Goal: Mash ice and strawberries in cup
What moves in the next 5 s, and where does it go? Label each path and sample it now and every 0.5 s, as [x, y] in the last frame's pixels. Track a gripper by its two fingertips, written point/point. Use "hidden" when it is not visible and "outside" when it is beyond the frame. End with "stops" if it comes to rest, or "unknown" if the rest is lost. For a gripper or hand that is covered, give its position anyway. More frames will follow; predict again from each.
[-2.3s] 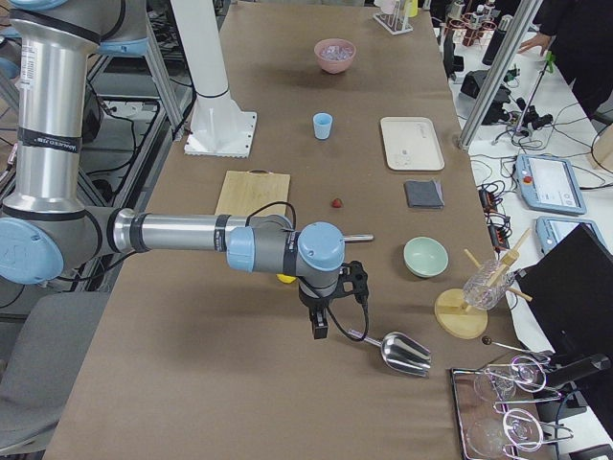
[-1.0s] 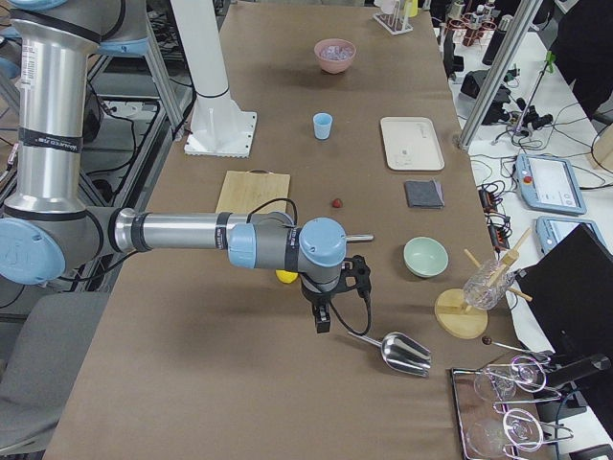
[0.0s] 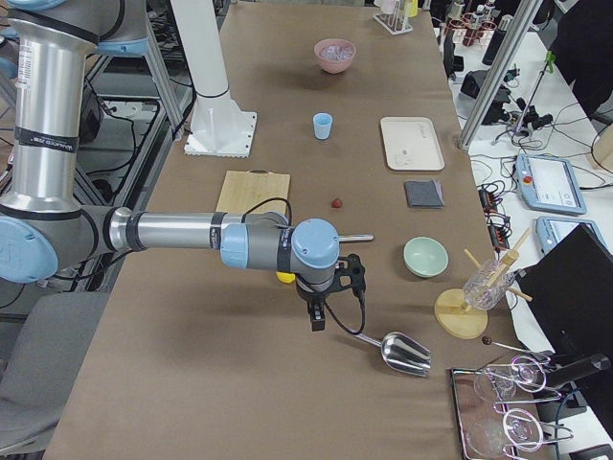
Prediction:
robot's left gripper: [337, 1]/[337, 8] [338, 10]/[339, 16] [337, 22]/[340, 29] [334, 38]/[340, 45] [327, 50]/[336, 57] [322, 59]/[330, 67] [319, 62]/[328, 69] [319, 64]/[329, 70] [320, 66]/[329, 71] [323, 67]/[327, 69] [323, 61]/[327, 63]
robot's right gripper: [311, 288]/[316, 322] [309, 287]/[313, 321] [309, 283]/[313, 318] [309, 283]/[313, 318] [309, 283]/[314, 317] [309, 283]/[313, 317] [308, 282]/[312, 317] [306, 279]/[311, 314] [296, 274]/[301, 309] stops

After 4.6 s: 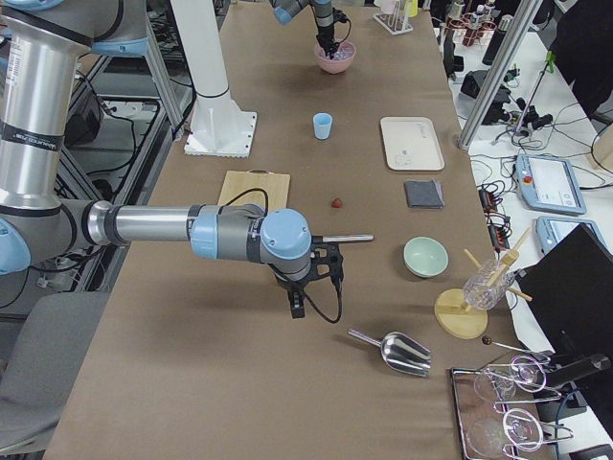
clear ice cube: [331, 56] [335, 50] [340, 63] [334, 85] [325, 110] hidden hidden hidden hidden hidden hidden
robot's left gripper: [323, 67]/[326, 69] [325, 60]/[329, 62] [334, 73]/[338, 75] [324, 102]/[327, 105] [320, 117]/[322, 121] [320, 117]/[324, 124] [325, 93]/[328, 104] [333, 61]/[327, 74] [334, 49]/[325, 61] [336, 48]/[328, 58] [333, 52]/[327, 61]
robot's right gripper: [295, 275]/[299, 309] [294, 276]/[297, 311] [295, 276]/[298, 311] [293, 278]/[295, 314] [292, 280]/[294, 315] [290, 281]/[292, 316] [289, 282]/[290, 317] [286, 283]/[288, 318] [284, 280]/[284, 315] stops

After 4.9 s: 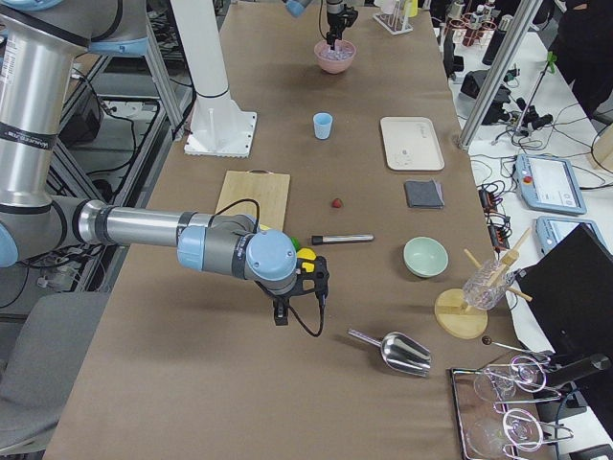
clear ice cube: [330, 54] [330, 54] [330, 54] [330, 53] [330, 52] [330, 51] [331, 58] [334, 70] [333, 84] [328, 102] [325, 112]
robot's left gripper: [334, 51]/[327, 60] [331, 53]/[326, 62] [329, 55]/[325, 63] [327, 56]/[324, 64] [326, 58]/[324, 64] [326, 60]/[324, 63] [325, 56]/[324, 58] [332, 61]/[330, 64] [328, 94]/[327, 97] [323, 113]/[322, 116] [321, 116]/[320, 121]

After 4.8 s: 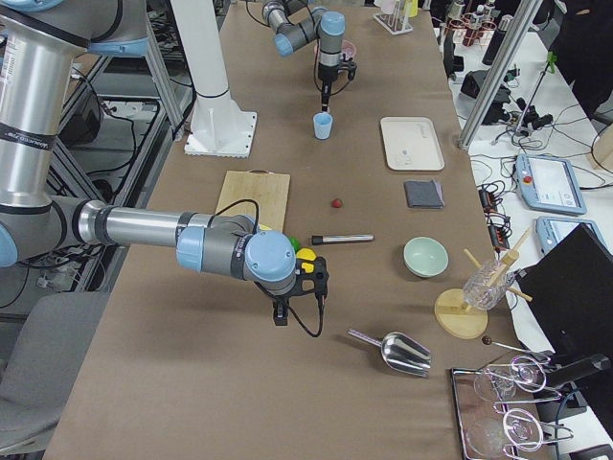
robot's left gripper: [321, 117]/[321, 120] [322, 114]/[320, 121] [334, 90]/[332, 98] [338, 60]/[338, 69] [330, 55]/[336, 62] [327, 56]/[335, 61] [325, 58]/[334, 62] [324, 62]/[332, 66] [322, 65]/[330, 69] stops

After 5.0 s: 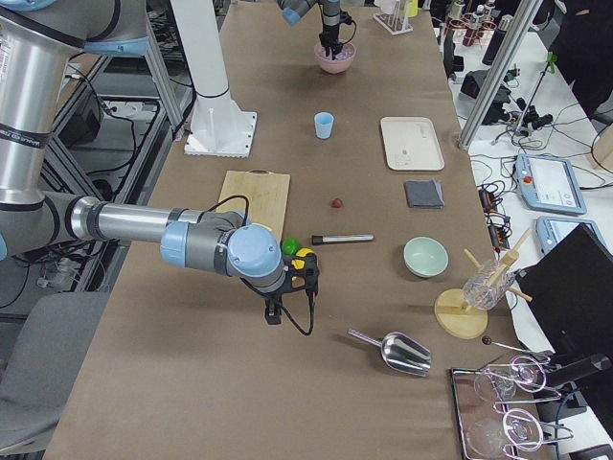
clear ice cube: [332, 56] [332, 56] [332, 56] [332, 56] [332, 56] [332, 56] [332, 56] [333, 56] [335, 57] [338, 58] [335, 71]
robot's left gripper: [323, 67]/[328, 70] [323, 67]/[328, 70] [327, 67]/[327, 67] [326, 64]/[330, 66] [324, 62]/[331, 66] [324, 63]/[330, 68] [323, 65]/[330, 69] [325, 67]/[328, 69] [325, 66]/[328, 68] [327, 65]/[330, 67] [329, 85]/[332, 87]

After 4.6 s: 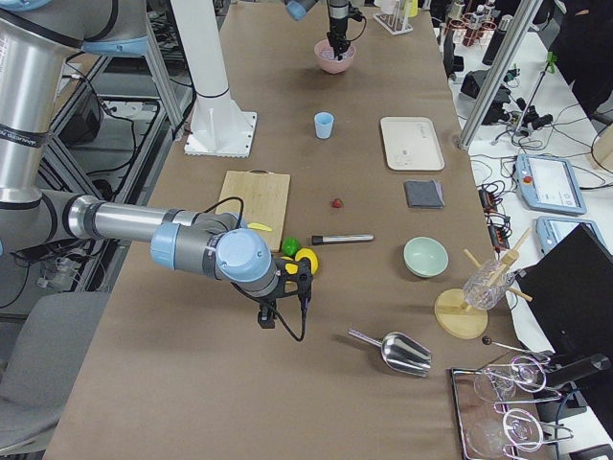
clear ice cube: [338, 58] [334, 76] [329, 94] [325, 111] hidden hidden hidden hidden hidden hidden hidden
robot's left gripper: [331, 68]/[334, 69] [328, 92]/[330, 94] [322, 113]/[324, 115] [317, 116]/[321, 121] [326, 96]/[331, 105] [342, 71]/[343, 81] [351, 46]/[349, 56] [356, 30]/[354, 40] [357, 25]/[355, 35] stops
robot's right gripper: [274, 280]/[273, 317] [276, 279]/[275, 316] [276, 278]/[275, 315] [277, 277]/[276, 314] [310, 251]/[311, 286] [348, 203]/[351, 233] [355, 174]/[360, 199] [349, 181]/[354, 202] [339, 191]/[344, 208] [335, 195]/[340, 211] [335, 197]/[339, 212]

